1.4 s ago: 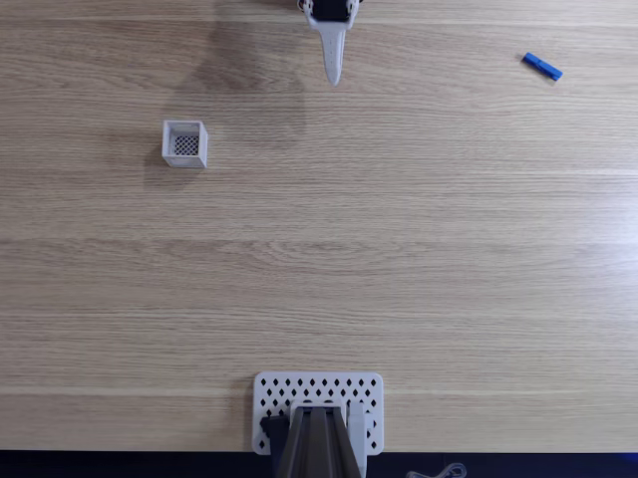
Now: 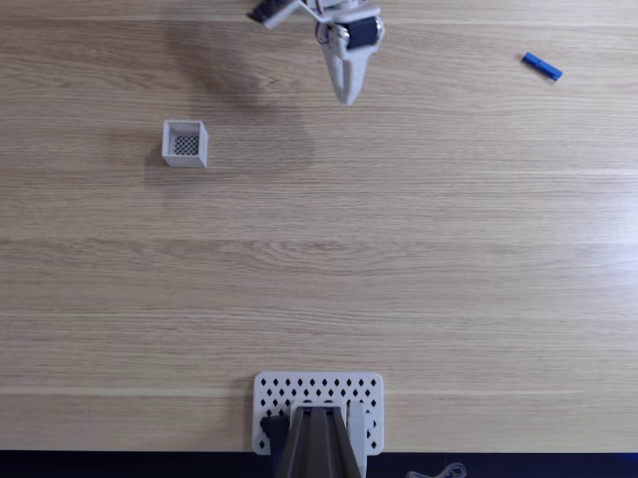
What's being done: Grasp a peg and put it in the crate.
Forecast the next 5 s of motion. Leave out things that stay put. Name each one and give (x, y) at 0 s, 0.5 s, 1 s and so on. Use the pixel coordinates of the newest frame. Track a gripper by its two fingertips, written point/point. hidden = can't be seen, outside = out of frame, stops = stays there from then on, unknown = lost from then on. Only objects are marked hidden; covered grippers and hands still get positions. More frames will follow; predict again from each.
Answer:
blue clothes peg: (542, 67) (542, 67) (542, 67) (542, 67) (542, 67) (542, 67) (542, 67) (542, 67) (495, 86) (378, 132) (239, 114)
gripper: (348, 98)/(348, 98) (373, 108)/(373, 108) (452, 78)/(452, 78) (486, 29)/(486, 29) (504, 53)/(504, 53) (528, 57)/(536, 46) (531, 62)/(540, 51) (535, 69)/(542, 59) (516, 87)/(518, 85) (365, 129)/(369, 128) (228, 113)/(231, 114)

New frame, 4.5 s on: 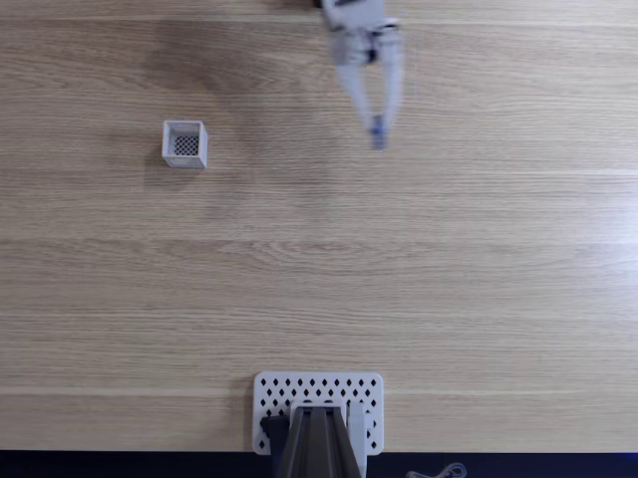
blue clothes peg: (378, 132) (239, 114) (188, 123) (176, 138) (175, 146) (180, 148) stops
gripper: (365, 129)/(369, 128) (228, 113)/(231, 114) (195, 116)/(197, 118) (185, 139)/(187, 141) (166, 135)/(168, 137) (165, 137)/(178, 146) (181, 139)/(181, 139) (303, 130)/(303, 130) (335, 96)/(335, 96) (334, 83)/(334, 83) (334, 78)/(334, 78)

